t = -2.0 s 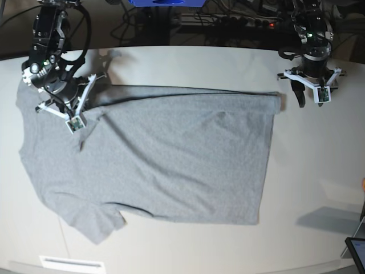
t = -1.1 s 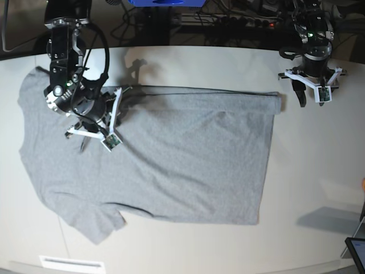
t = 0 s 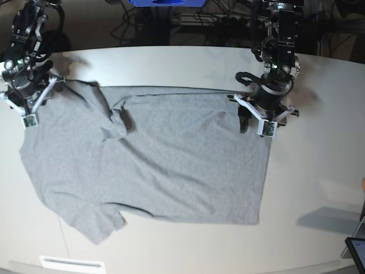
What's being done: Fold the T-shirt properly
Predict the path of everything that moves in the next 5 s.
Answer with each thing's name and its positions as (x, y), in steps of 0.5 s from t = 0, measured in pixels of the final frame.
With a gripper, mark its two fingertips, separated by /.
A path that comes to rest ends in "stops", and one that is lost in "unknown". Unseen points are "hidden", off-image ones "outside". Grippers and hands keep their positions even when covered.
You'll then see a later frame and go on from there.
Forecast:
robot's left gripper: (258, 130)/(242, 127) (265, 121)/(249, 117) (271, 119)/(255, 115) (270, 117)/(255, 112) (293, 131)/(275, 127) (270, 89)/(255, 89) (304, 87)/(295, 91) (305, 92)/(297, 98) (301, 91)/(294, 97) (293, 100)/(285, 106) (287, 102)/(279, 108)
robot's right gripper: (42, 103)/(29, 105) (47, 104)/(36, 105) (44, 105)/(33, 107) (31, 107)/(19, 109) (34, 109)/(22, 111) (53, 109)/(41, 113) (55, 103)/(43, 107) stops

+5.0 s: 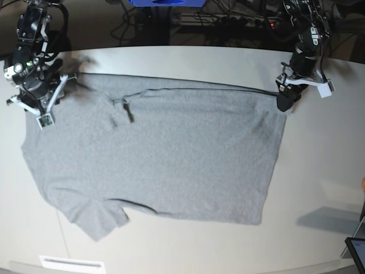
robot's left gripper: (287, 102)/(279, 108) (277, 106)/(275, 108) (276, 117)/(276, 118) (275, 124)/(274, 125) (274, 131)/(274, 131) (275, 132)/(274, 133) (275, 132)/(274, 132) (276, 128)/(272, 134) (280, 120)/(275, 125) (286, 112)/(285, 112) (280, 116)/(278, 116)
robot's right gripper: (55, 102)/(43, 106) (55, 102)/(43, 106) (55, 102)/(43, 106) (55, 102)/(43, 106) (55, 102)/(43, 105) (55, 102)/(43, 106) (60, 100)/(49, 107) (96, 91)/(86, 100) (126, 77)/(117, 87) (135, 85)/(135, 85) (140, 89)/(139, 89)

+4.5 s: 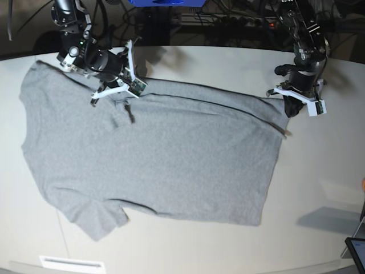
grey T-shirt: (147, 150) (147, 150) (147, 150) (151, 147) (153, 145) stops
robot's left gripper: (286, 112)/(285, 112) (280, 116)/(278, 116) (278, 111)/(277, 110) (282, 104)/(281, 104) (286, 101)/(285, 101) (286, 101)/(285, 101) stops
robot's right gripper: (135, 85)/(135, 85) (140, 89)/(139, 89) (141, 85)/(141, 86) (159, 86)/(159, 86) (162, 86)/(162, 86) (160, 90)/(160, 91) (156, 97)/(156, 97) (154, 114)/(154, 115) (146, 111)/(146, 111) (144, 98)/(144, 98) (133, 108)/(133, 108)

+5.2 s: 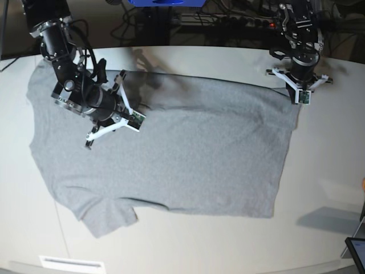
robot's left gripper: (293, 99)/(292, 99) (281, 112)/(280, 112) (258, 113)/(256, 112) (258, 108)/(257, 108) stops
robot's right gripper: (125, 122)/(124, 122) (54, 122)/(43, 128) (48, 88)/(33, 92) (49, 81)/(35, 85) (54, 80)/(40, 83) (54, 79)/(40, 83) (50, 79)/(50, 79) (50, 87)/(48, 88) (54, 83)/(43, 86) (56, 83)/(47, 86) (53, 85)/(52, 86)

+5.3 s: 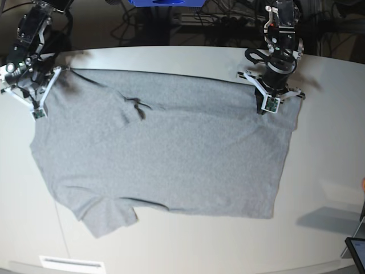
robot's left gripper: (260, 107)/(258, 107) (260, 107)/(258, 107) (260, 107)/(258, 107) (260, 107)/(258, 107) (260, 108)/(259, 107) (261, 107)/(259, 107) (261, 107)/(259, 107) (261, 107)/(259, 107) (262, 105)/(260, 105) (263, 106)/(262, 105) (268, 109)/(266, 108)
robot's right gripper: (43, 87)/(42, 87) (45, 83)/(32, 87) (50, 79)/(38, 83) (51, 78)/(36, 82) (52, 76)/(37, 80) (54, 77)/(53, 77) (46, 87)/(46, 87) (42, 93)/(41, 93) (44, 93)/(43, 93) (45, 95)/(43, 96) (49, 110)/(38, 113)

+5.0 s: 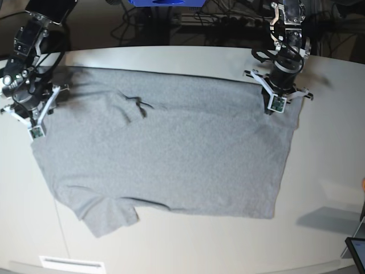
grey T-shirt: (159, 143) (159, 143) (159, 143) (159, 143) (159, 143) (159, 143) (159, 143) (159, 143) (160, 143) (164, 139) (170, 129)
robot's left gripper: (268, 109)/(266, 108) (277, 109)/(276, 109) (276, 107)/(275, 107) (276, 108)/(275, 107) (277, 114)/(276, 114) (280, 145)/(268, 143) (286, 155)/(275, 153) (276, 126)/(265, 124) (273, 113)/(262, 110) (273, 103)/(262, 101) (282, 90)/(271, 88)
robot's right gripper: (49, 110)/(38, 113) (50, 84)/(39, 87) (50, 78)/(50, 78) (44, 88)/(43, 88) (51, 122)/(50, 122) (52, 145)/(41, 149) (48, 156)/(38, 160) (52, 112)/(42, 116) (64, 101)/(54, 105) (68, 97)/(58, 101) (67, 85)/(57, 90)

